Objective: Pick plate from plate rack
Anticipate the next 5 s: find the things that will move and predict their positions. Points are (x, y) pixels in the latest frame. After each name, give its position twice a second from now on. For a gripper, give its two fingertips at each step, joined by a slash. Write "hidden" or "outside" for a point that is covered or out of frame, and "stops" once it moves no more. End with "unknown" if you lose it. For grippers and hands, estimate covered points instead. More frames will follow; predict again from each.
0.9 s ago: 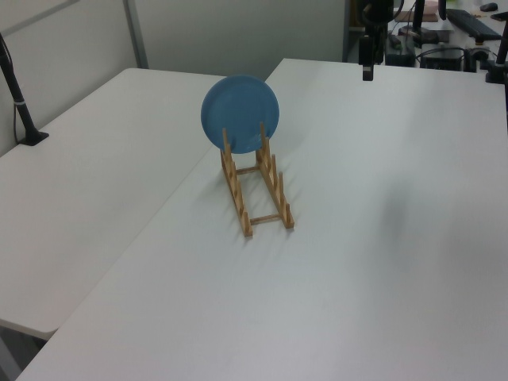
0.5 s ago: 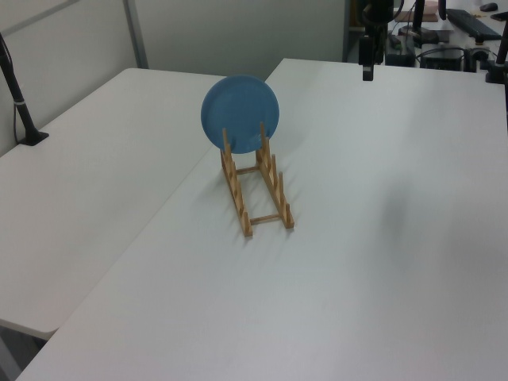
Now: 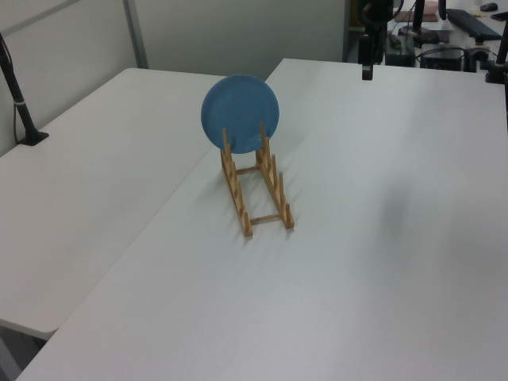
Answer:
blue plate: (240, 114) (240, 114) (240, 114) (240, 114) (240, 114) (240, 114) (240, 114) (240, 114) (236, 110) (236, 82) (261, 86)
gripper: (377, 62)/(367, 79) (341, 55)/(328, 69) (295, 56)/(280, 72) (272, 78)/(265, 89) (267, 76)/(263, 82) (266, 81)/(261, 89) (263, 83)/(261, 87) (264, 80)/(258, 88) (261, 81)/(260, 83) (260, 53)/(258, 54) (282, 53)/(281, 54)

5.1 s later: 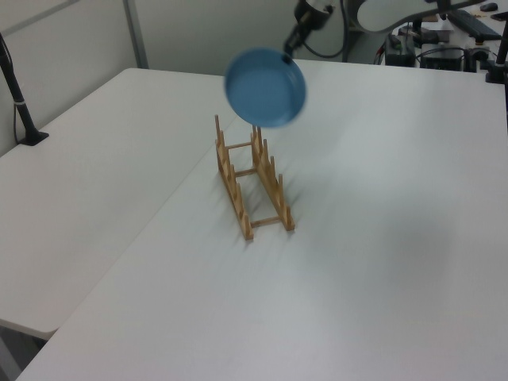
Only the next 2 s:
blue plate: (265, 87) (352, 128) (383, 173) (390, 186) (389, 185)
gripper: (288, 60)/(287, 61) (346, 102)/(347, 102) (368, 151)/(369, 151) (373, 166)/(373, 166) (373, 158)/(377, 161)

